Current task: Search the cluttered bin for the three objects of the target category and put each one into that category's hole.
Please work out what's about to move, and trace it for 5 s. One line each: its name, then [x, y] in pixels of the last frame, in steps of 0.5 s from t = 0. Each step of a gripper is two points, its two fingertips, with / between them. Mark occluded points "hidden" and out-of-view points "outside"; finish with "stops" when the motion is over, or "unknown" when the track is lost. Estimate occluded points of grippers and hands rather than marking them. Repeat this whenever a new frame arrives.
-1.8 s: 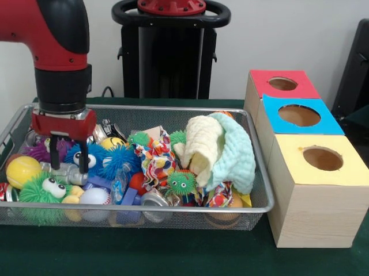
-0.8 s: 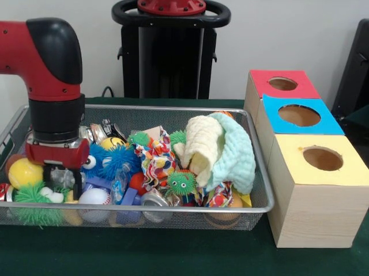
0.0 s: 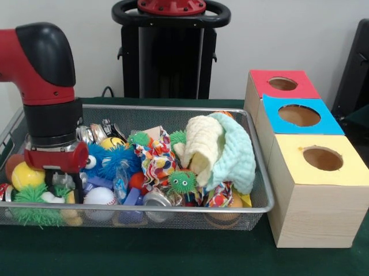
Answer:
large green spiky puffer toy: [38, 205] [43, 204] [50, 203] [61, 200] stops
small yellow plush toy: [72, 209] [74, 208] [80, 208] [82, 210] [84, 210] [86, 208] stops
yellow tennis ball: [28, 177] [32, 175] [31, 178] [29, 197] stops
white baseball: [100, 204] [107, 199] [118, 201] [112, 204] stops
gripper: [77, 207]/[56, 206] [84, 205]/[64, 205] [96, 206]/[76, 207] [89, 206]/[89, 206] [89, 204]/[89, 204] [95, 174]/[95, 174] [96, 132]/[96, 132] [87, 132]/[87, 132] [94, 153]/[79, 152] [90, 159]/[66, 157] [79, 172]/[55, 170]

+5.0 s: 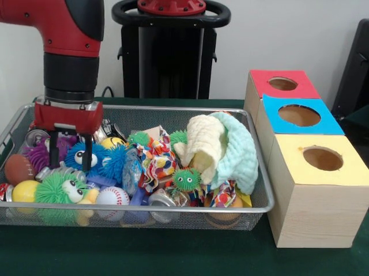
yellow tennis ball: [29, 197] [29, 197] [29, 197] [29, 197] [29, 197] [29, 197] [29, 197] [31, 194] [35, 191] stops
gripper: [78, 174]/[54, 171] [60, 198]/[34, 195] [58, 207]/[32, 204] [59, 206]/[33, 202] [59, 205]/[34, 201] [59, 204]/[34, 200] [58, 201]/[35, 198] [68, 191]/[48, 189] [88, 198]/[67, 198] [83, 210]/[71, 209] [79, 210]/[79, 210]

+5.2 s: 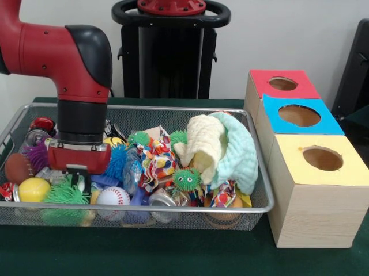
large green spiky puffer toy: [66, 202] [69, 179] [76, 131] [99, 123] [110, 136] [106, 140] stops
small yellow plush toy: [89, 208] [88, 200] [68, 202] [68, 202] [68, 202] [68, 202] [68, 202] [68, 202] [68, 202] [68, 202] [70, 205]
yellow tennis ball: [35, 193] [35, 193] [37, 197] [39, 199] [39, 199] [39, 199] [39, 199] [39, 199] [39, 199] [39, 199] [42, 202]
white baseball: [114, 204] [114, 203] [94, 204] stops
silver toy robot: [59, 178] [58, 175] [59, 165] [59, 165] [59, 165] [59, 165] [59, 165] [59, 165] [59, 165] [60, 167] [61, 171]
gripper: [79, 209]/[79, 209] [70, 171]/[70, 171] [77, 127]/[76, 127] [98, 120]/[98, 120] [124, 120]/[103, 115] [124, 120]/[104, 115] [102, 128]/[80, 123] [67, 140]/[45, 134] [62, 161]/[41, 156] [71, 183]/[50, 179] [80, 196]/[58, 193]

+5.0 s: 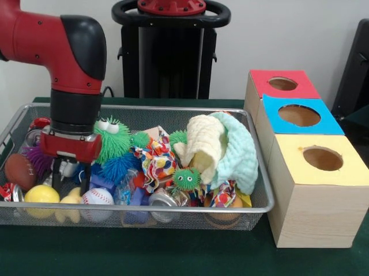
small yellow plush toy: [70, 205] [70, 205] [69, 207] [72, 206] [72, 206] [70, 207] [68, 207] [66, 201] [64, 167] [59, 118] [88, 79]
yellow tennis ball: [42, 202] [42, 202] [40, 204] [43, 203] [34, 203] [31, 203] stops
white baseball: [97, 205] [97, 205] [96, 205] [100, 206] [106, 204] [107, 204] [103, 205] stops
silver toy robot: [61, 171] [61, 171] [59, 172] [60, 173] [60, 176] [60, 178] [60, 178] [60, 178] [63, 176] stops
gripper: [80, 196]/[58, 193] [79, 197]/[57, 193] [78, 200]/[56, 197] [84, 201]/[62, 201] [83, 213]/[60, 212] [81, 225]/[59, 225] [69, 226]/[67, 226] [70, 223]/[69, 223] [63, 187]/[62, 187] [57, 138]/[55, 138] [87, 99]/[85, 99]

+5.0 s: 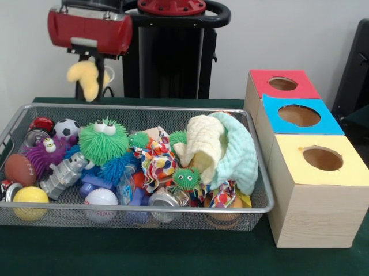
small yellow plush toy: [88, 79] [135, 61] [167, 54] [187, 43] [209, 34] [228, 33] [252, 35] [268, 42] [269, 55] [266, 67] [268, 73]
gripper: [91, 97]/[89, 97] [140, 80]/[138, 79] [169, 70]/[167, 70] [187, 57]/[185, 57] [207, 48]/[205, 48] [222, 45]/[221, 45] [248, 48]/[247, 48] [265, 55]/[264, 55] [263, 71]/[262, 71] [259, 84]/[258, 84] [261, 87]/[260, 86]

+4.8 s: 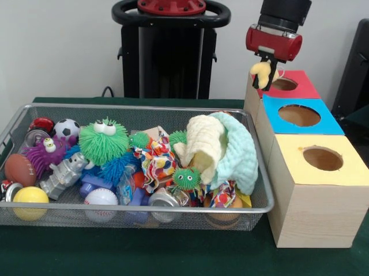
small yellow plush toy: [264, 74] [278, 72] [290, 72] [291, 73] [286, 72] [283, 72] [276, 73] [274, 73] [274, 72] [281, 72] [287, 72]
gripper: [258, 86]/[257, 86] [271, 86]/[270, 85] [288, 83]/[287, 83] [285, 86]/[284, 85] [280, 84]/[279, 84] [278, 84]/[277, 84] [268, 85]/[267, 85] [268, 84]/[267, 84] [268, 84]/[267, 83] [276, 83]/[275, 83] [282, 84]/[281, 83]

